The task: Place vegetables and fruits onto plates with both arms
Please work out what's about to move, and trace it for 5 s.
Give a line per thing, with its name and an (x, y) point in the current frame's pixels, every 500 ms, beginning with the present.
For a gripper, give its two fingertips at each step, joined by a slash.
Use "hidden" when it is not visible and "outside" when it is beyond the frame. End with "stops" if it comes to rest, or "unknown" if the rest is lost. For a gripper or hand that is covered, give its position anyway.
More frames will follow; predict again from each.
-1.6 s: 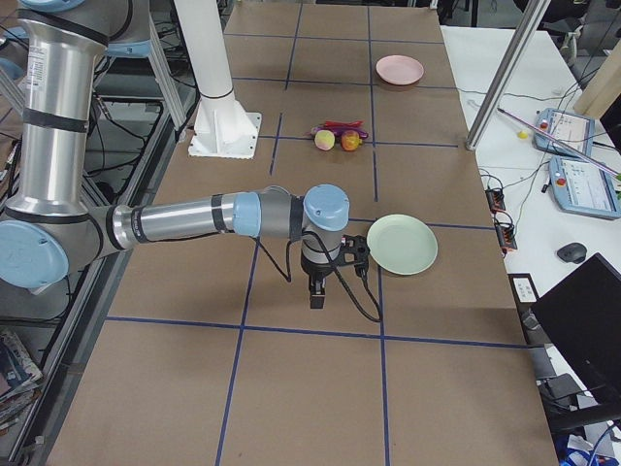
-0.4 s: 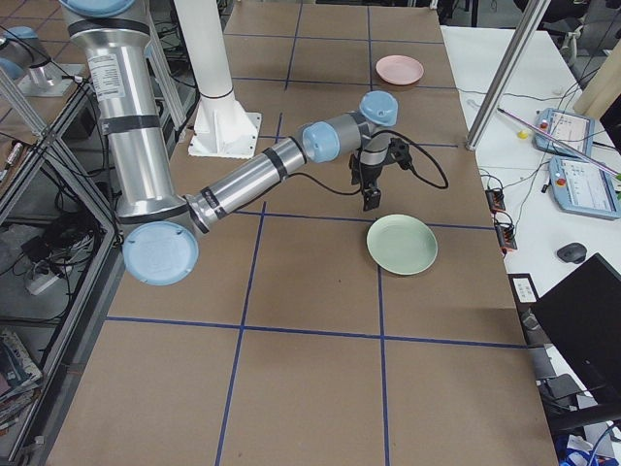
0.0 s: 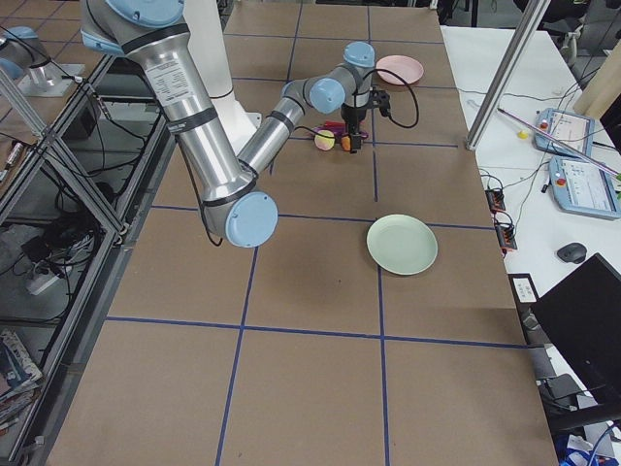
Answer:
yellow-pink peach: (324, 140) (324, 140) (324, 140) (326, 140) (340, 142) (354, 145) (368, 169) (381, 212) (391, 245) stops
robot's right gripper: (349, 135)/(354, 155) (334, 116)/(333, 132) (331, 122)/(329, 137) (328, 130)/(326, 144) (327, 130)/(325, 140) (344, 127)/(345, 138) (379, 161)/(384, 174) (391, 218)/(398, 233) (390, 227)/(400, 247) (393, 183)/(401, 205) (370, 137)/(373, 156)

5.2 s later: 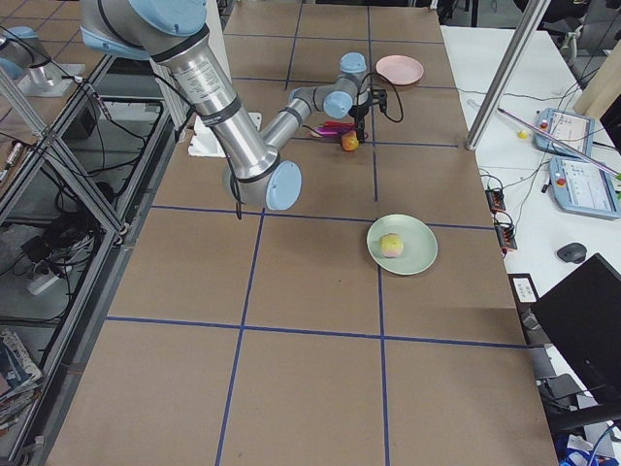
red-orange pomegranate: (350, 141) (350, 141) (355, 143) (371, 152) (387, 160) (390, 182) (393, 205) (396, 225) stops
robot's left gripper: outside/(328, 4) outside/(327, 4) outside/(327, 4) outside/(327, 4) outside/(327, 4) outside/(327, 4) outside/(327, 4) outside/(329, 3) outside/(345, 0) (362, 3)/(359, 11) (355, 46)/(353, 53)
robot's right gripper: (362, 126)/(362, 144) (351, 122)/(350, 137) (351, 131)/(350, 144) (356, 129)/(356, 140) (385, 150)/(388, 162) (401, 199)/(409, 213) (399, 207)/(410, 227) (412, 205)/(422, 228) (401, 239)/(408, 268) (347, 280)/(350, 312) (324, 287)/(324, 320)

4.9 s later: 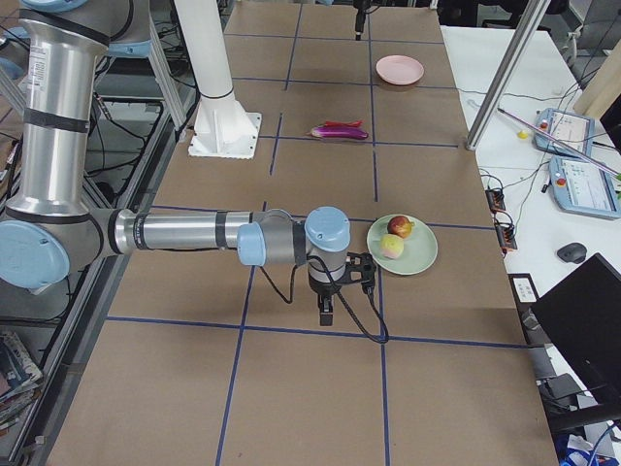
purple eggplant: (340, 133) (340, 133) (340, 133) (340, 133) (340, 133) (356, 115) (379, 89) (393, 76) (402, 69) stops
robot's left gripper: (358, 36)/(356, 43) (343, 84)/(343, 94) (336, 111)/(338, 124) (330, 118)/(331, 131) (320, 126)/(321, 138) (324, 130)/(325, 134) (353, 100)/(355, 103) (382, 67)/(383, 71) (385, 67)/(387, 74) (384, 60)/(388, 70) (360, 86)/(364, 97)

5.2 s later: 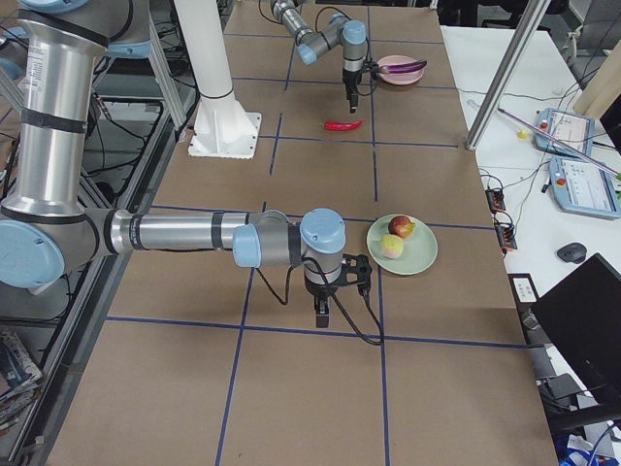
red chili pepper: (343, 125) (348, 120) (354, 115) (365, 105) (386, 90) (404, 77) stops
robot's left gripper: (348, 101)/(352, 113) (332, 120)/(334, 130) (333, 124)/(334, 128) (360, 98)/(362, 101) (387, 66)/(389, 69) (391, 60)/(393, 67) (389, 30)/(387, 40) outside/(370, 5) outside outside outside

